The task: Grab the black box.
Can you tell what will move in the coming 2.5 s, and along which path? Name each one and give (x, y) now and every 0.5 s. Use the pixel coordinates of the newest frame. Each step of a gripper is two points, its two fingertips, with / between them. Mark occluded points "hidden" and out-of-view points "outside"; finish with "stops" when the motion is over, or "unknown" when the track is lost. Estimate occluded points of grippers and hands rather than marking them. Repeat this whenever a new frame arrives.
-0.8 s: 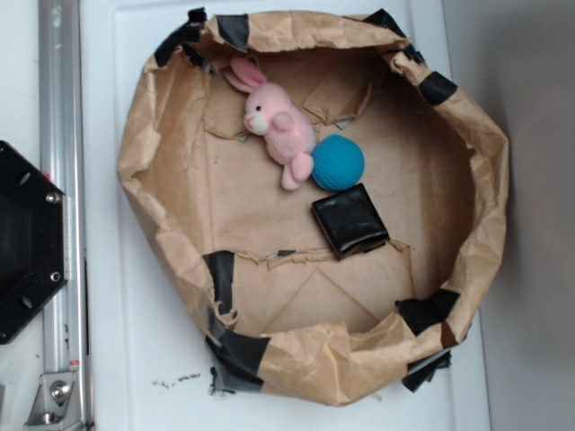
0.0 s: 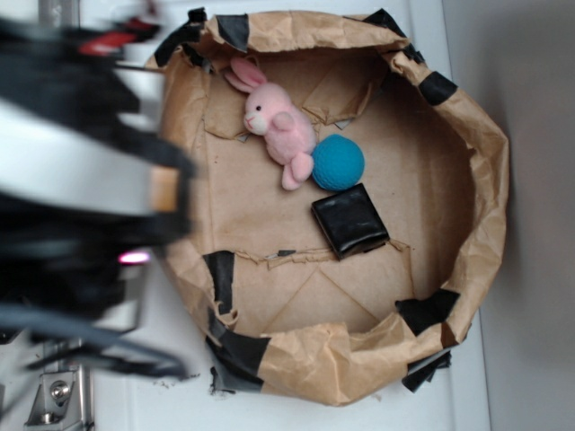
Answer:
gripper: (76, 229)/(76, 135) (185, 197)/(232, 144) (271, 195)/(343, 168) (307, 224)/(369, 200) (270, 199)/(329, 176) (241, 180)/(296, 156)

